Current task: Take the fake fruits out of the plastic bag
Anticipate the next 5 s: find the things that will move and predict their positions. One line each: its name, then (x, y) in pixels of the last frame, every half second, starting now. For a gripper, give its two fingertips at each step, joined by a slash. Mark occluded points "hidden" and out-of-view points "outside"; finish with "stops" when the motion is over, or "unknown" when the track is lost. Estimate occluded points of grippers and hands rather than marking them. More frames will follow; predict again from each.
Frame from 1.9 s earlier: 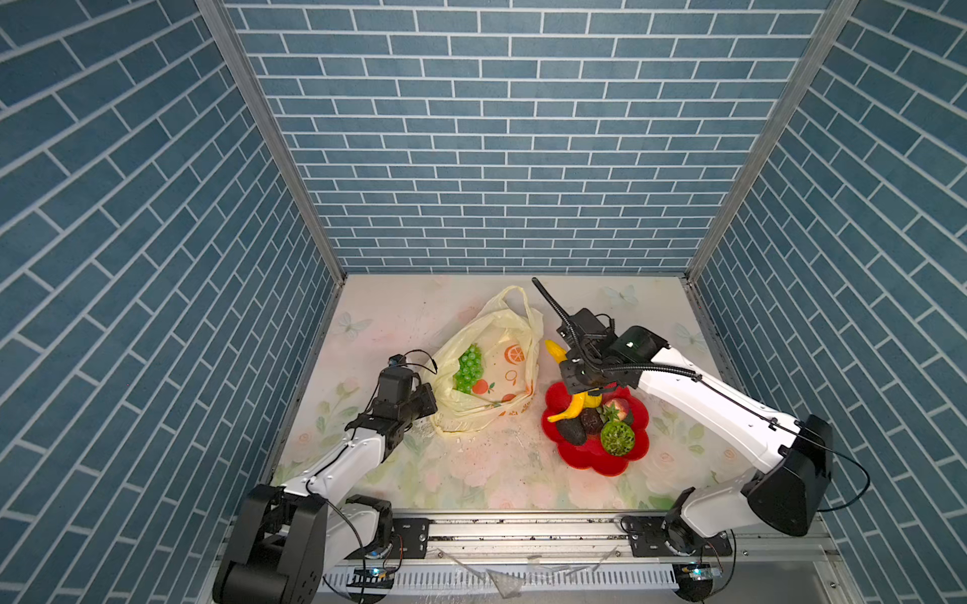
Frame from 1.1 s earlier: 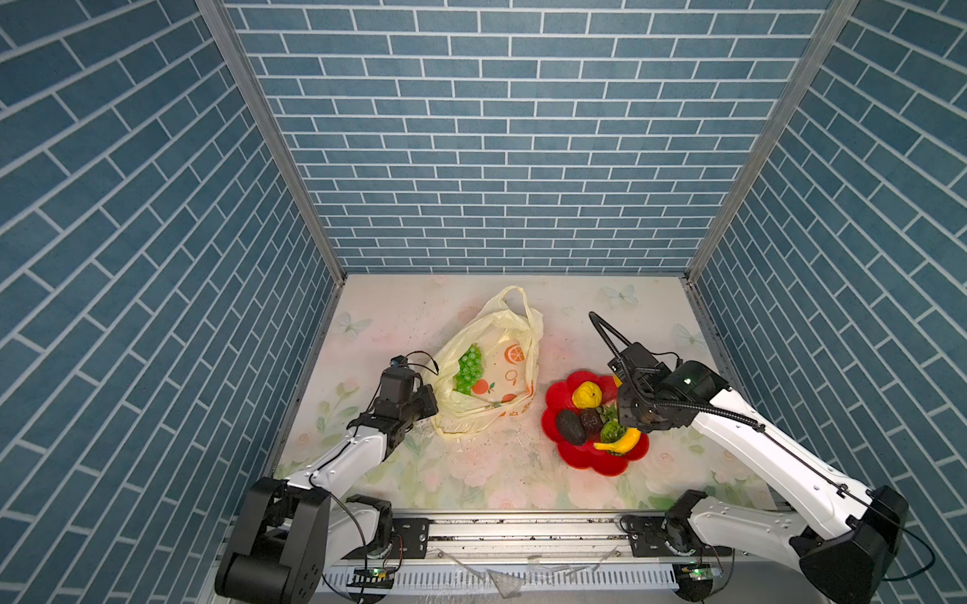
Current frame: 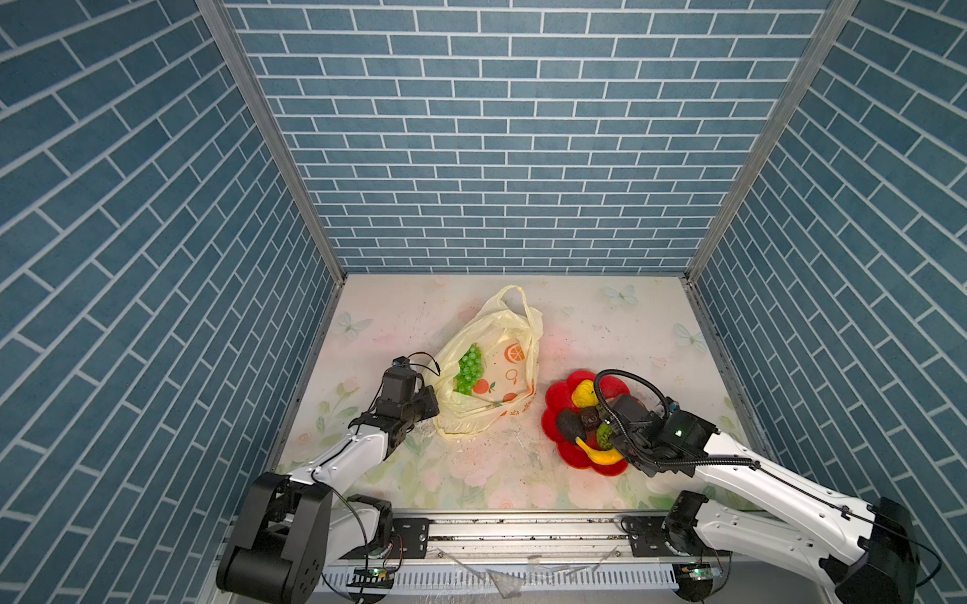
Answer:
right gripper: (616, 447)/(629, 459) (614, 449)/(625, 463) (611, 447)/(622, 465) (608, 432)/(619, 454) (587, 397)/(595, 417) (500, 358)/(502, 379) (496, 348)/(501, 367) (487, 352)/(498, 369) (483, 351)/(496, 368) stops

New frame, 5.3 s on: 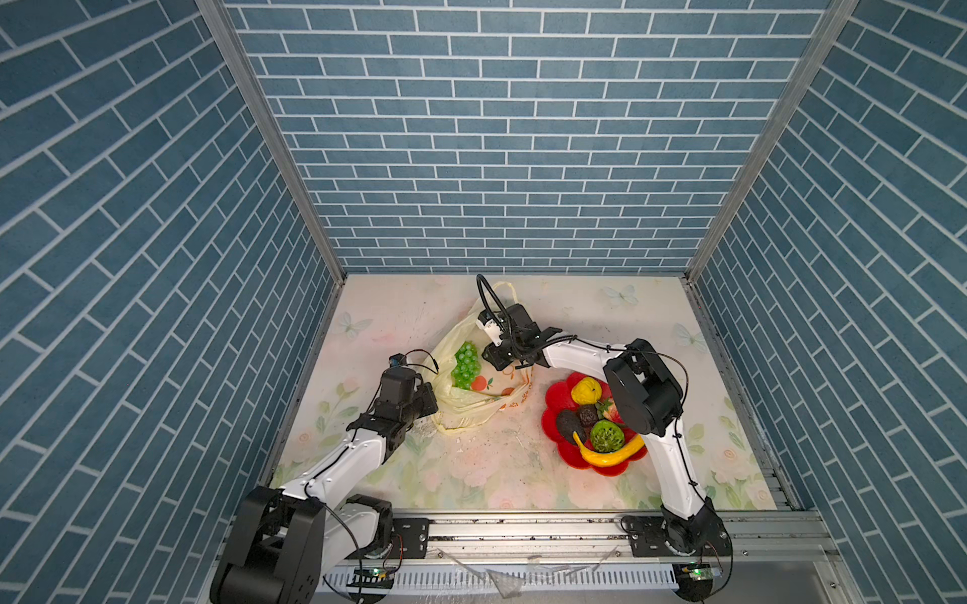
green grape bunch: (465, 364) (465, 364) (464, 362) (456, 361) (462, 362) (480, 355) (498, 348) (516, 345) (538, 381) (553, 409) (552, 417)
right gripper: (482, 353)/(497, 370) (477, 355)/(493, 372) (476, 350)/(491, 367) (459, 353)/(473, 370) (471, 358)/(479, 368) (487, 350)/(493, 362) (503, 344)/(509, 356) (523, 342)/(529, 355) (550, 377)/(556, 389) (566, 408)/(571, 419) (560, 419)/(567, 429)

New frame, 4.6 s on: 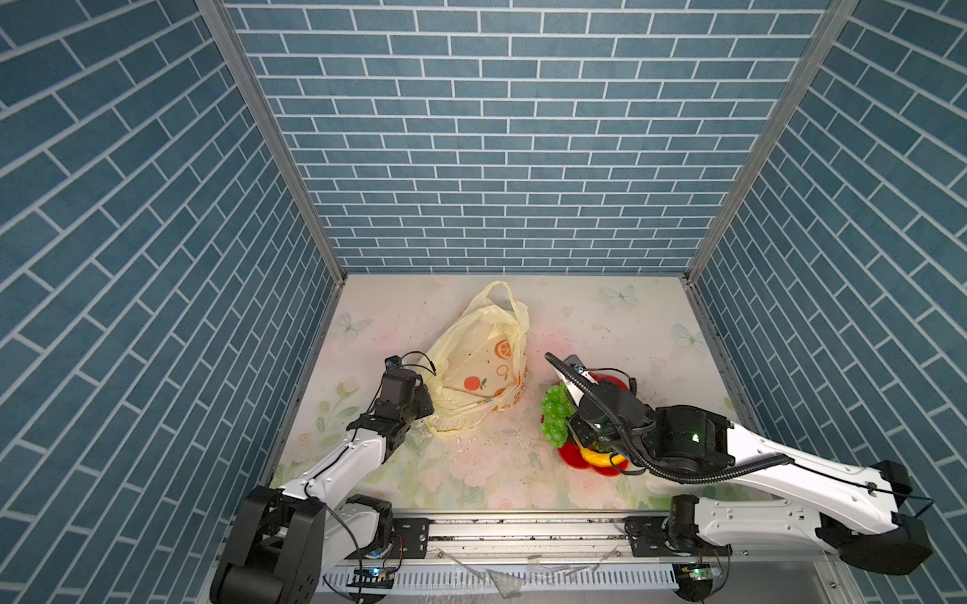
pale yellow plastic bag: (479, 364) (478, 364) (478, 364) (478, 364) (482, 359) (494, 344) (514, 322) (529, 312) (528, 319) (542, 322) (549, 326)
left gripper: (428, 394)/(431, 402) (428, 394)/(431, 402) (427, 394)/(430, 402) (427, 394)/(430, 402) (431, 387)/(434, 394) (443, 363)/(446, 370) (466, 329)/(468, 336) (483, 311)/(484, 319) (484, 314)/(484, 321) (497, 318)/(497, 325) (504, 320)/(507, 335)
right gripper: (568, 414)/(573, 424) (558, 420)/(565, 430) (556, 407)/(567, 428) (553, 397)/(569, 426) (553, 393)/(570, 427) (566, 394)/(578, 425) (594, 394)/(599, 418) (628, 395)/(626, 415) (648, 409)/(642, 425) (640, 413)/(641, 427) (627, 410)/(632, 424)

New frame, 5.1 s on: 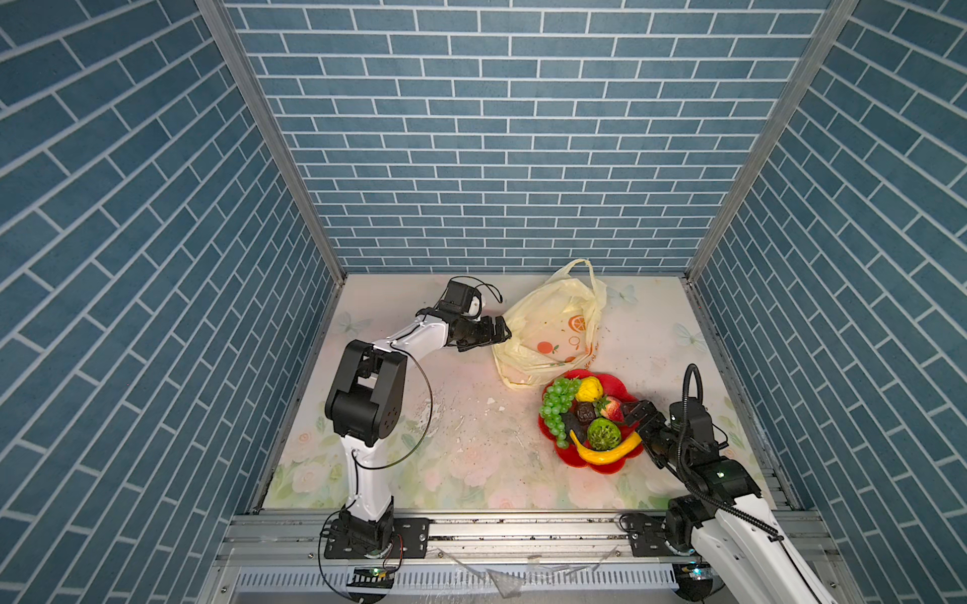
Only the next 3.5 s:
yellow banana: (612, 448) (600, 440) (588, 432) (571, 420) stops
green grape bunch: (558, 409) (546, 404) (535, 399) (517, 392) stops
pale yellow plastic bag: (550, 328) (547, 324) (544, 320) (540, 312) stops
red flower-shaped fruit bowl: (591, 420) (580, 414) (570, 408) (552, 397) stops
left gripper: (505, 320)/(509, 337) (480, 331)/(485, 351) (455, 341)/(461, 365) (448, 344)/(455, 368) (445, 347)/(452, 371) (392, 361)/(397, 384) (372, 367)/(373, 390) (417, 356)/(419, 381)
right gripper: (624, 409)/(630, 423) (605, 404)/(612, 417) (586, 399)/(594, 411) (569, 388)/(577, 400) (579, 382)/(575, 399) (616, 368)/(610, 388) (643, 359)/(637, 381) (644, 359)/(639, 381)

